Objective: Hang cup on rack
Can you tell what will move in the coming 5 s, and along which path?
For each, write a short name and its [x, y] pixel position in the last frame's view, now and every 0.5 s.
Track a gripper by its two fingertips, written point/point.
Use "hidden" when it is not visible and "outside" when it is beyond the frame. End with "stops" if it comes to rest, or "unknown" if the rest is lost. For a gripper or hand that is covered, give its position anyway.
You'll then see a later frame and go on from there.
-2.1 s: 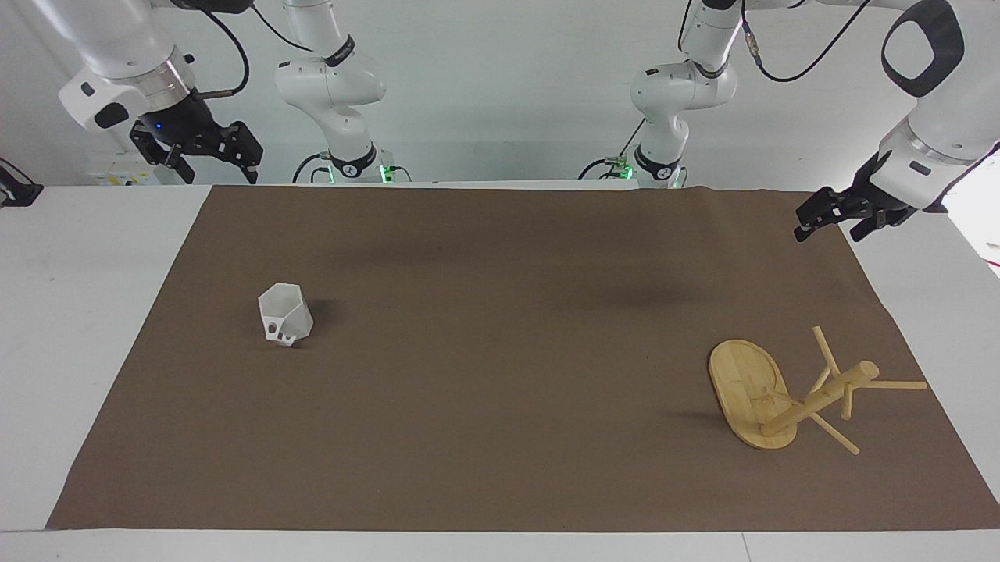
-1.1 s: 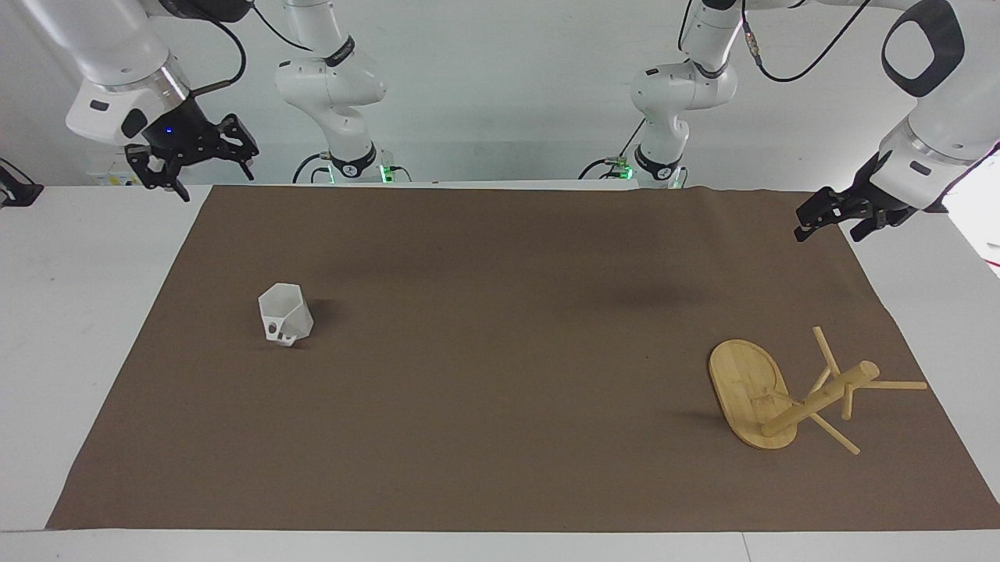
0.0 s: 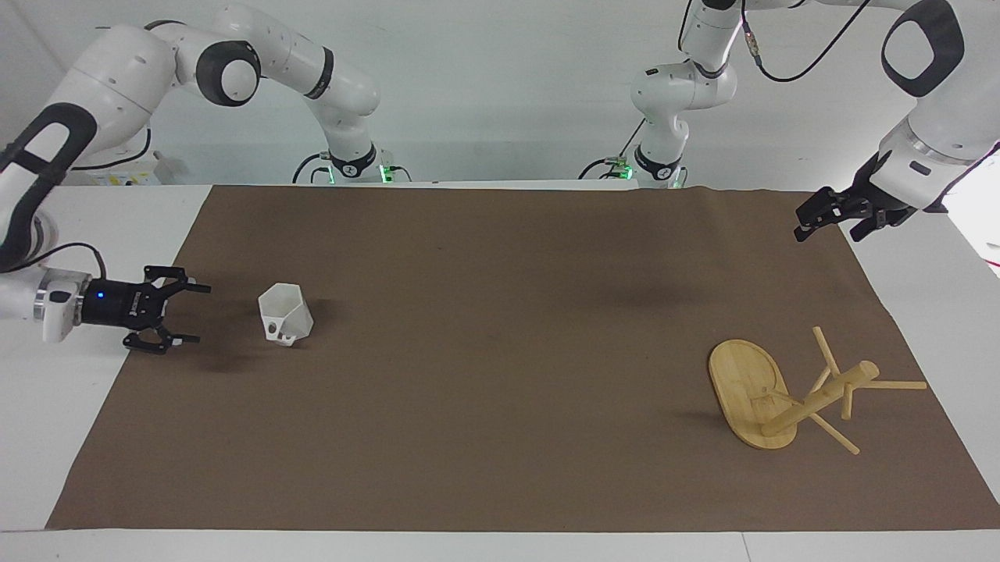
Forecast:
white faceted cup: [286, 314] [286, 314] [286, 314] [286, 314] [286, 313] [287, 311] [317, 313] [421, 310] [538, 304] [578, 295] [575, 298]
robot's left gripper: [802, 236]/[855, 235] [802, 236]/[855, 235] [802, 236]/[855, 235] [802, 236]/[855, 235] [802, 236]/[855, 235] [801, 236]/[854, 235] [801, 236]/[853, 235] [794, 238]/[846, 236] [680, 248]/[728, 236] [604, 266]/[644, 243] [590, 295]/[627, 272]
robot's right gripper: [204, 339]/[213, 294] [232, 339]/[239, 300] [253, 336]/[261, 299] [275, 332]/[280, 296] [287, 333]/[291, 298] [298, 331]/[301, 296] [324, 330]/[325, 302] [430, 334]/[427, 299] [559, 328]/[558, 292] [585, 319]/[586, 284] [583, 321]/[584, 286]

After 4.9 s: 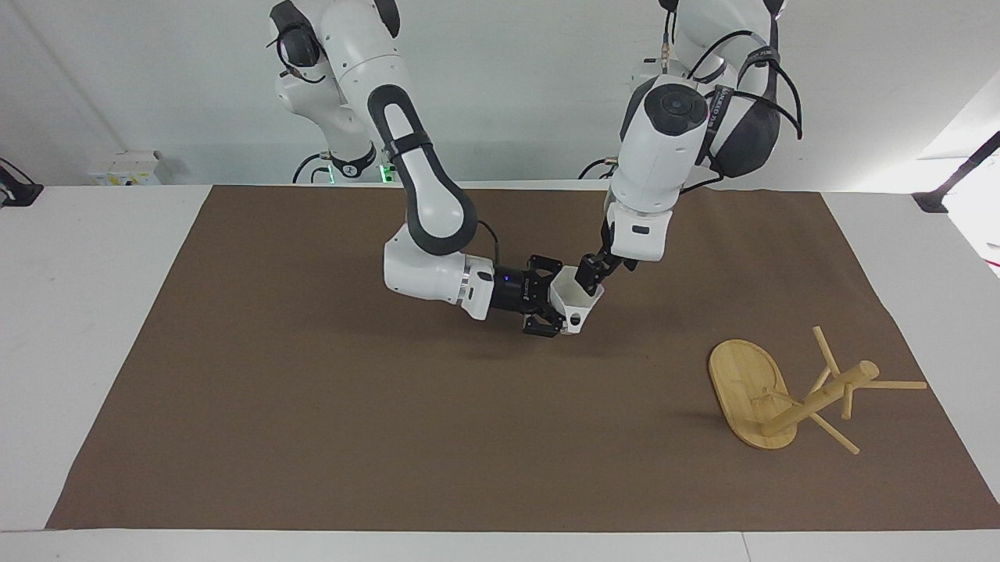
white faceted cup: [575, 298] [575, 298] [580, 305] [603, 332] [645, 366] [685, 372] [727, 380] [748, 386] [765, 409] stops
robot's left gripper: [591, 293]/[628, 270] [584, 292]/[596, 285] [588, 291]/[590, 290] [611, 313]/[613, 312] [647, 363]/[648, 362] [693, 362]/[694, 362] [734, 370]/[734, 370] [749, 374]/[750, 373] [767, 375]/[769, 371] [784, 359]/[794, 332] [808, 299]/[837, 271]
robot's right gripper: [583, 321]/[584, 286] [583, 322]/[584, 286] [578, 326]/[580, 286] [470, 354]/[472, 307] [292, 342]/[299, 297] [201, 295]/[222, 250] [184, 244]/[231, 206] [184, 194]/[245, 181] [190, 177]/[251, 170] stops

